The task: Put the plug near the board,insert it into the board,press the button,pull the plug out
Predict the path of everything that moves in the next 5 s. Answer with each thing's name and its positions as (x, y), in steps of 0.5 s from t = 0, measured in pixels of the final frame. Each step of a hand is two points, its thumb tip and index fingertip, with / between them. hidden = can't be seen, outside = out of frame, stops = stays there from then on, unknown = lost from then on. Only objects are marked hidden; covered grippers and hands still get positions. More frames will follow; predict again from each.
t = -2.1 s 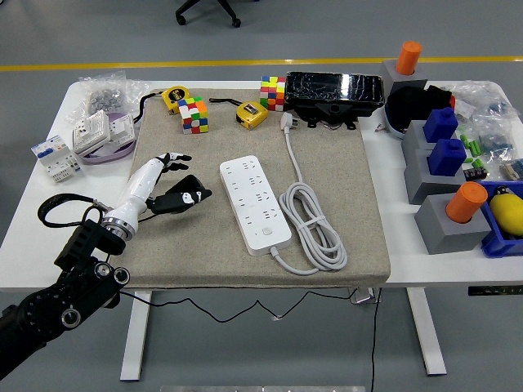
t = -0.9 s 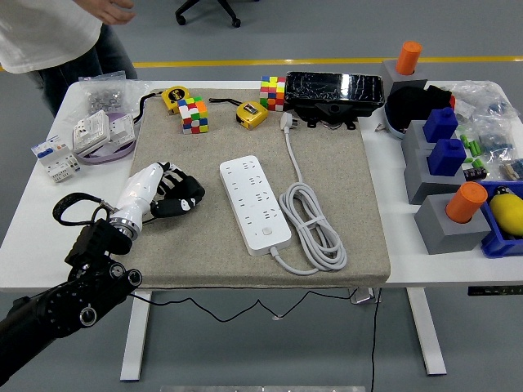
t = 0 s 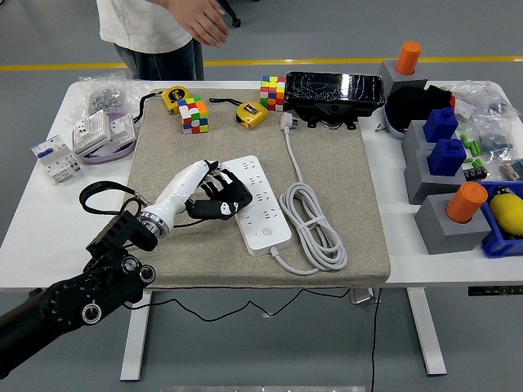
black power adapter plug: (232, 198) (229, 200) (226, 202) (226, 202) (224, 202) (225, 204) (225, 207) (225, 206) (226, 204) (230, 201) (232, 199)
white and black robot hand: (242, 204)/(234, 179) (239, 205)/(232, 180) (236, 207)/(230, 182) (236, 208)/(230, 182) (235, 208)/(230, 181) (236, 206)/(234, 164) (236, 196)/(224, 149) (235, 230)/(227, 190) (238, 230)/(230, 191) (249, 227)/(240, 188) (257, 223)/(250, 188)
human hand: (223, 14)/(228, 33) (263, 105)/(265, 127) (264, 136)/(261, 163) (266, 138)/(258, 166) (264, 139)/(258, 166) (263, 139)/(258, 166) (260, 140)/(258, 166) stops

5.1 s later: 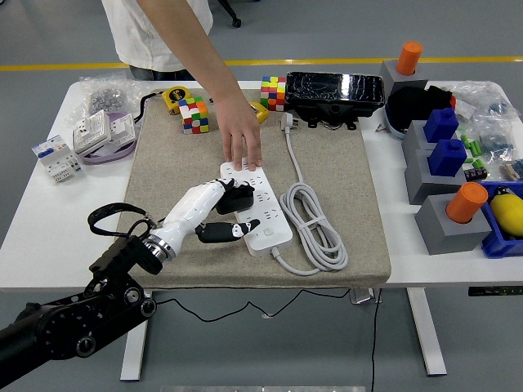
white and black robot hand: (259, 222)/(253, 188) (273, 219)/(268, 186) (271, 254)/(272, 218) (267, 263)/(273, 218) (265, 269)/(271, 227) (263, 271)/(270, 231) (278, 246)/(279, 213) (285, 227)/(283, 202) (279, 229)/(276, 205) (264, 258)/(270, 216) (261, 269)/(270, 227)

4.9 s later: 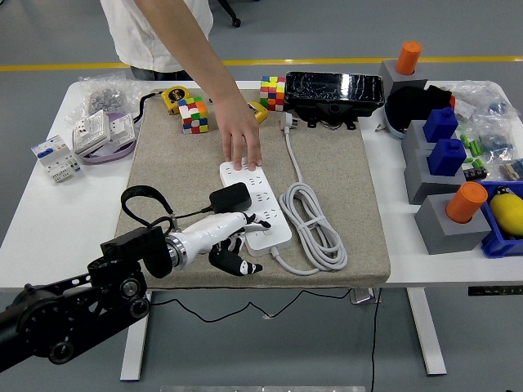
black power adapter plug: (230, 199) (230, 199) (230, 199) (230, 199) (230, 199) (230, 199) (229, 196) (219, 186) (192, 191) (186, 199) (186, 200)
white and black robot hand: (261, 268)/(270, 226) (259, 272)/(269, 230) (271, 233)/(274, 200) (266, 199)/(261, 167) (254, 203)/(247, 166) (250, 213)/(241, 176) (243, 207)/(237, 176) (233, 199)/(225, 167) (207, 202)/(198, 172) (202, 203)/(196, 172) (195, 175)/(184, 136)
human hand: (257, 140)/(259, 166) (257, 140)/(259, 166) (257, 140)/(260, 166) (257, 140)/(259, 166) (257, 140)/(259, 166) (257, 140)/(260, 166) (257, 140)/(259, 166) (215, 113)/(219, 136) (67, 9)/(72, 21) (102, 24)/(112, 33) outside

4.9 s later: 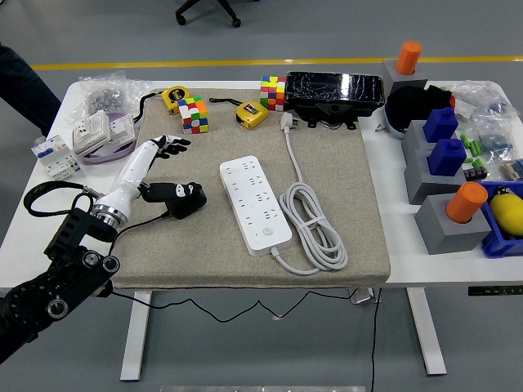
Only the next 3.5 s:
white and black robot hand: (200, 187)/(190, 143) (182, 149)/(169, 124) (175, 143)/(166, 123) (173, 142)/(164, 123) (172, 143)/(163, 125) (172, 144)/(163, 127) stops

